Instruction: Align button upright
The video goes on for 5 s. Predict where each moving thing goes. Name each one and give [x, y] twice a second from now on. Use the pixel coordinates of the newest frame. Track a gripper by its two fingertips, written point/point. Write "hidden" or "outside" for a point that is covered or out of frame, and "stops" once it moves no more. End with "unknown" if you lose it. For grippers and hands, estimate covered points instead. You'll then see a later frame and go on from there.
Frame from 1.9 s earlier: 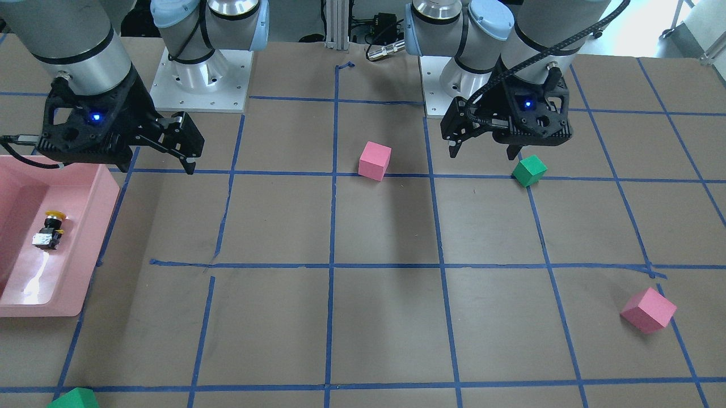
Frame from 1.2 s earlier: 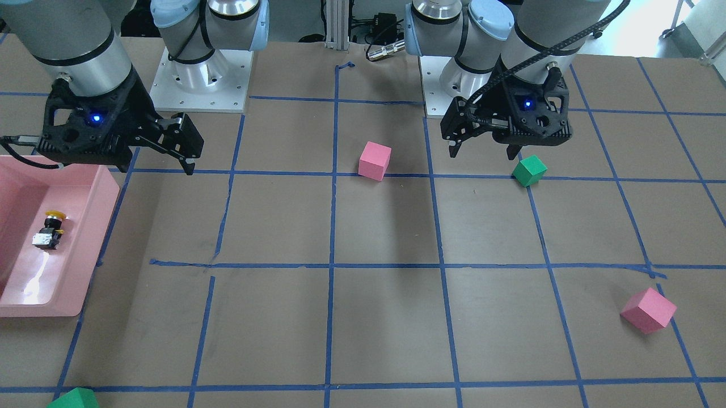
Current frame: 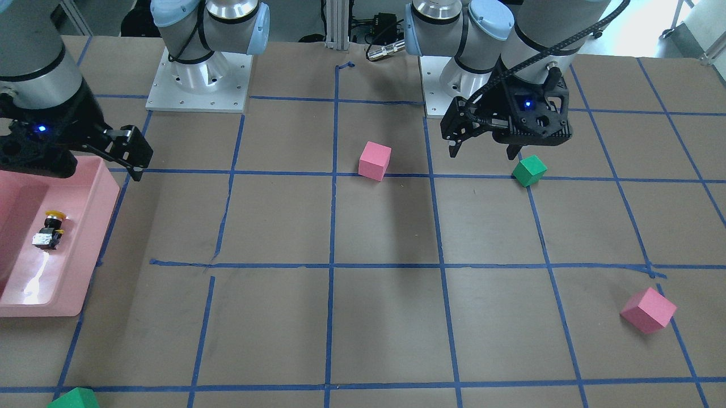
yellow-capped black push button: [49, 230] [49, 230] [49, 230] [49, 230] [49, 230] [49, 230] [49, 230] [40, 225] [28, 218] [37, 219] [118, 246]
robot's right gripper: [136, 175]/[75, 168] [41, 190]/outside [26, 209]/outside [37, 229]/outside [54, 237]/[13, 229] [66, 238]/[28, 230] [73, 237]/[36, 230] [66, 235]/[47, 231] [56, 228]/[37, 226] [26, 216]/[4, 214] [64, 227]/[38, 225]

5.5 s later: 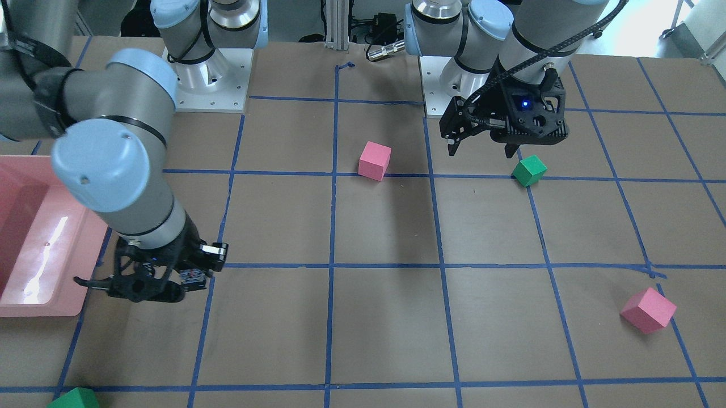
yellow-capped black push button: [195, 271] [270, 290] hidden hidden hidden hidden [340, 300] stops
robot's left gripper: [502, 155]/[450, 153] [502, 155]/[450, 153] [502, 154]/[450, 153] [502, 154]/[450, 153] [502, 154]/[450, 153] [502, 154]/[451, 152] [501, 154]/[450, 153] [493, 157]/[443, 156] [450, 172]/[403, 170] [409, 193]/[366, 192] [396, 226]/[354, 223]
robot's right gripper: [207, 269]/[183, 267] [290, 293]/[269, 291] [330, 300]/[311, 297] [349, 306]/[331, 303] [355, 304]/[329, 299] [358, 290]/[314, 284] [303, 252]/[254, 248] [216, 199]/[161, 199] [192, 179]/[134, 177] [187, 178]/[128, 176] [182, 171]/[122, 173]

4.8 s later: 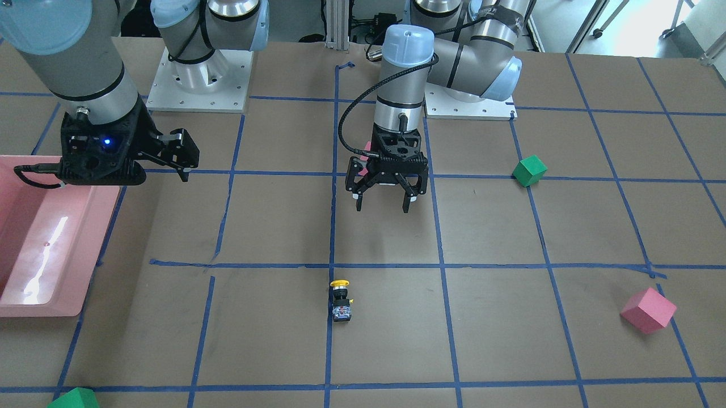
robot's left gripper: [401, 211]/[359, 209] [389, 241]/[348, 238] [373, 252]/[332, 250] [361, 268]/[321, 265] [354, 281]/[316, 279] [353, 290]/[316, 288] [355, 292]/[324, 291] [353, 293]/[326, 292] [350, 294]/[329, 293] [347, 295]/[328, 294] [344, 296]/[325, 296]
robot's right gripper: [184, 176]/[125, 176] [177, 169]/[117, 174] [183, 169]/[125, 175] [181, 171]/[122, 177] [179, 162]/[118, 168] [179, 160]/[119, 165] [180, 157]/[119, 163] [183, 151]/[123, 157] stops

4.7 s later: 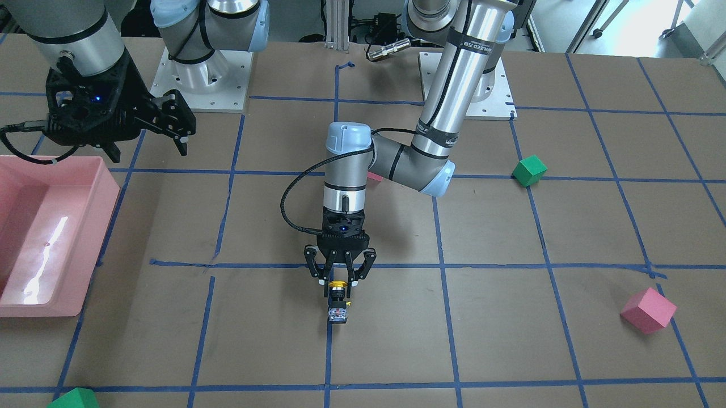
yellow-capped black push button: [338, 303] [338, 296] [338, 288] [337, 277] [337, 265] [330, 249] [328, 249] [329, 253] stops
robot's left gripper: [346, 296]/[326, 295] [345, 295]/[325, 295] [346, 274]/[326, 273] [338, 242]/[319, 242] [340, 239]/[321, 241] [334, 238]/[315, 242] [337, 241]/[320, 247] [336, 244]/[318, 250] [339, 243]/[316, 250] [355, 234]/[315, 245] [411, 195]/[366, 194]

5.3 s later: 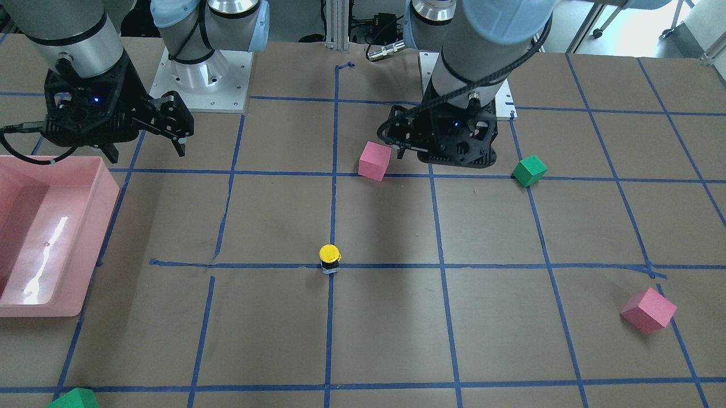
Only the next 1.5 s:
robot's left gripper: [448, 162]/[398, 158] [484, 165]/[430, 161] [480, 154]/[428, 150] [480, 151]/[427, 147]

